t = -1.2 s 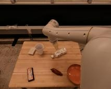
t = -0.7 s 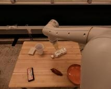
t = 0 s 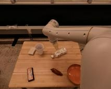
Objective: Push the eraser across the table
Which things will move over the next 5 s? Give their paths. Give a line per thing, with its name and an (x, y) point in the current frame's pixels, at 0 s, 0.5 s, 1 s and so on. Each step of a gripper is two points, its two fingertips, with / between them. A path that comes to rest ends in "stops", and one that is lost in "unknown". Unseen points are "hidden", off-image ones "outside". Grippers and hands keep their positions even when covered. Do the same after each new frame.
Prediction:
robot's right gripper: (56, 50)/(50, 40) (56, 50)/(50, 40) (56, 50)/(50, 40) (56, 50)/(50, 40) (56, 50)/(50, 40) (53, 56)/(46, 46) (47, 68)/(39, 58) (45, 78)/(35, 69) (39, 82)/(35, 79) (33, 85)/(32, 84) (32, 85)/(32, 84)

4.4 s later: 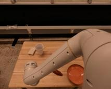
black eraser with printed label: (31, 74) (31, 74) (31, 74) (31, 74) (31, 74) (31, 73) (32, 70) (33, 66) (35, 62) (37, 58) (39, 56)
translucent plastic cup: (40, 49) (40, 49) (40, 49) (40, 49) (40, 49) (40, 49) (40, 49) (40, 49) (40, 48) (40, 48) (41, 46)
robot's right gripper: (33, 85)/(33, 84) (33, 84)/(32, 84) (32, 87)/(31, 86) (30, 88)/outside (28, 88)/(27, 88) (27, 85)/(26, 86) (29, 80)/(28, 80) (30, 75)/(29, 75) (31, 69)/(30, 69) (32, 65)/(32, 64) (36, 60)/(35, 60)

